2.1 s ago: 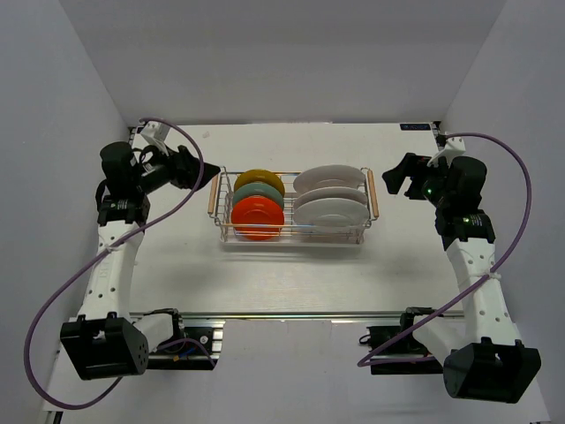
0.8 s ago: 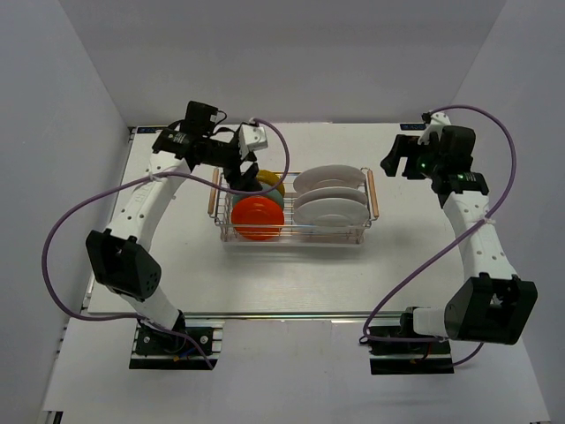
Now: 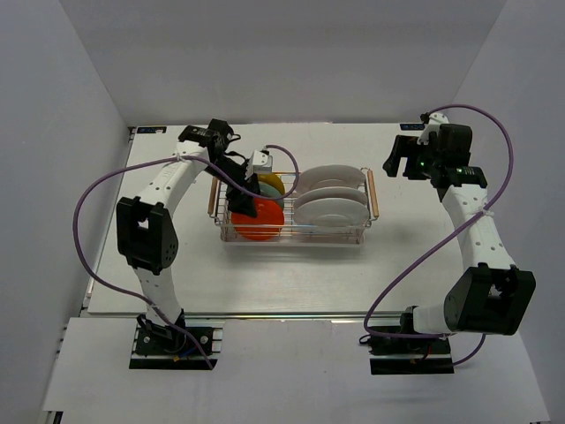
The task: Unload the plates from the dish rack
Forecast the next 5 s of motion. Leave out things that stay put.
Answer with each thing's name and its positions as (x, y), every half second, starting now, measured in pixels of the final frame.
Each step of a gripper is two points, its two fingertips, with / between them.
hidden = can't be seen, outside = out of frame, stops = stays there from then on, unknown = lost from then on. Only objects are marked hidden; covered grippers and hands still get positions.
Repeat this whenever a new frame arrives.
small orange plate: (258, 218) (257, 224) (257, 225) (258, 225) (258, 221) (259, 211) (247, 188) (218, 156) (182, 142) (162, 199) (163, 209)
robot's left gripper: (260, 194)/(257, 216) (257, 203)/(254, 223) (258, 205)/(255, 222) (257, 214)/(256, 219) (257, 213)/(257, 216) (258, 208)/(258, 210) (257, 191)/(257, 193) (253, 166)/(253, 169) (198, 120)/(201, 120) (168, 181)/(169, 180) (171, 198)/(179, 194)
robot's right gripper: (385, 165)/(412, 166) (385, 165)/(412, 166) (385, 165)/(412, 166) (387, 165)/(414, 166) (387, 167)/(414, 169) (383, 174)/(409, 177) (381, 171)/(407, 173) (383, 166)/(410, 167) (387, 167)/(414, 169) (388, 175)/(414, 180) (389, 178)/(416, 184)

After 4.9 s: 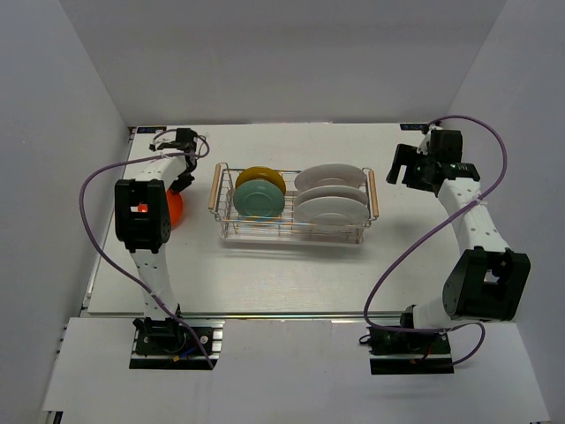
robot's left gripper: (171, 194)/(176, 192) (173, 200)/(187, 192) (183, 185)/(209, 173) (185, 193)/(212, 180) (187, 157)/(217, 151) (256, 131)/(267, 149) (265, 155)/(271, 168) (265, 162)/(271, 173) (266, 170)/(269, 175) (266, 171)/(268, 176) (268, 175)/(269, 178)

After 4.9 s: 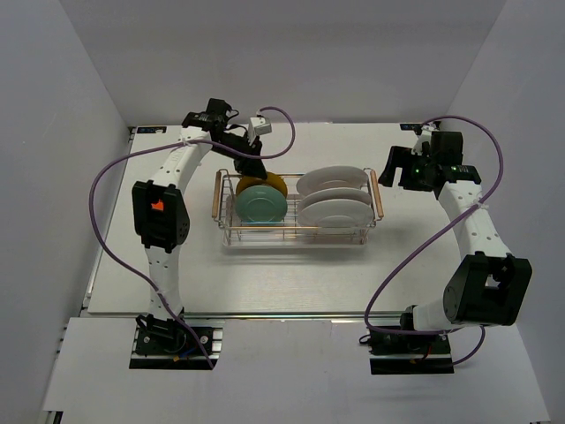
small yellow plate: (261, 189) (259, 182) (257, 174) (250, 167) (223, 148) hidden (159, 202) (160, 205) stops
robot's left gripper: (267, 174)/(268, 178) (269, 173)/(270, 175) (266, 161)/(266, 164) (259, 159)/(259, 162) (248, 138)/(249, 140) (181, 127)/(185, 127) (168, 169)/(171, 168) (170, 182)/(172, 181) (168, 187)/(182, 184) (202, 123)/(229, 132) (256, 150)/(261, 169)
robot's right gripper: (380, 180)/(406, 183) (378, 180)/(403, 183) (375, 180)/(400, 182) (374, 178)/(398, 179) (374, 174)/(398, 174) (374, 175)/(398, 175) (374, 176)/(398, 176) stops

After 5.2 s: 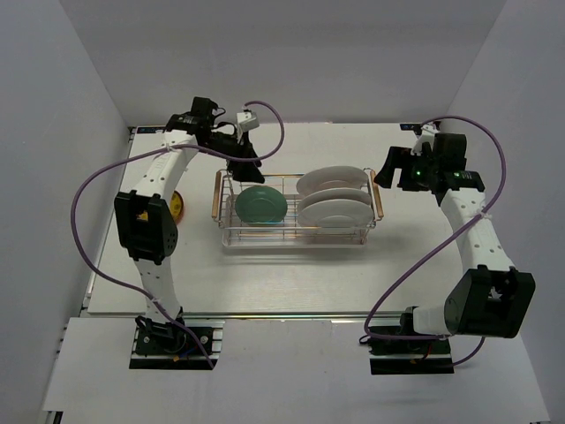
small teal plate: (261, 205) (261, 205) (261, 207) (262, 204) (259, 191) (259, 170) hidden (161, 198) (160, 204) stops
robot's left gripper: (262, 165)/(265, 181) (266, 181)/(269, 194) (267, 196)/(268, 200) (268, 199)/(268, 202) (266, 188)/(266, 190) (262, 154)/(263, 157) (179, 144)/(182, 143) (162, 182)/(164, 181) (162, 187)/(166, 185) (155, 192)/(177, 184) (159, 180)/(186, 167)
robot's right gripper: (376, 179)/(401, 181) (378, 178)/(403, 180) (378, 175)/(404, 178) (378, 176)/(403, 179) (378, 176)/(403, 179) (380, 173)/(405, 175) (387, 177)/(414, 182) (389, 183)/(417, 189) (387, 186)/(414, 192) (387, 189)/(414, 195) (382, 190)/(409, 195)

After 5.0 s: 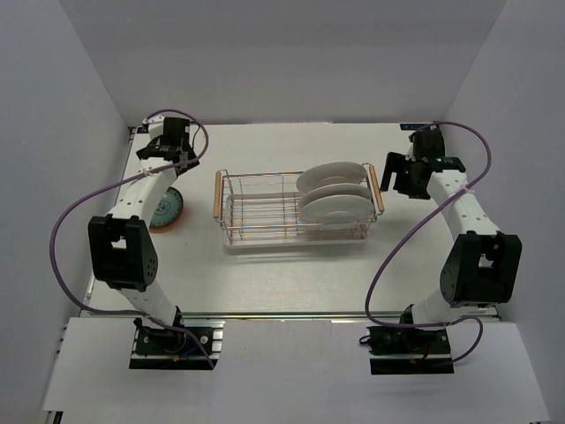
large white plate with green and red rim: (332, 178) (333, 178) (336, 179) (336, 179) (336, 179) (336, 179) (336, 180) (334, 181) (331, 182) (329, 175) (326, 164)
robot's left gripper: (157, 179)/(184, 166) (183, 186)/(211, 177) (191, 185)/(218, 178) (184, 184)/(212, 178) (162, 167)/(192, 157) (170, 171)/(203, 168) (186, 174)/(217, 174) (186, 174)/(217, 174) (186, 177)/(217, 177) stops
robot's right gripper: (382, 190)/(409, 195) (385, 192)/(413, 198) (388, 194)/(417, 200) (389, 196)/(418, 202) (388, 149)/(418, 137) (356, 166)/(360, 137) (345, 175)/(344, 153) (339, 175)/(338, 168) (339, 178)/(338, 173) stops

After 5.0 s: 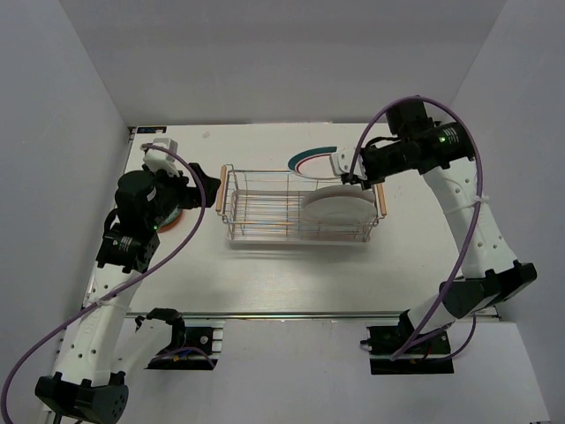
large white plate with green and red rim: (326, 163) (394, 135) (418, 178) (422, 222) stops
robot's left gripper: (189, 178)/(220, 179) (189, 174)/(218, 168) (182, 180)/(211, 170) (181, 183)/(210, 172) (182, 184)/(211, 173) (185, 184)/(215, 176) (192, 182)/(221, 176) stops
robot's right gripper: (341, 178)/(340, 176) (383, 136)/(384, 135) (401, 189)/(402, 189) (398, 202)/(404, 202) (391, 180)/(419, 185) (365, 148)/(384, 125) (350, 185)/(347, 153) (341, 191)/(337, 161) (336, 196)/(334, 168) (337, 194)/(335, 164) (337, 191)/(336, 162)

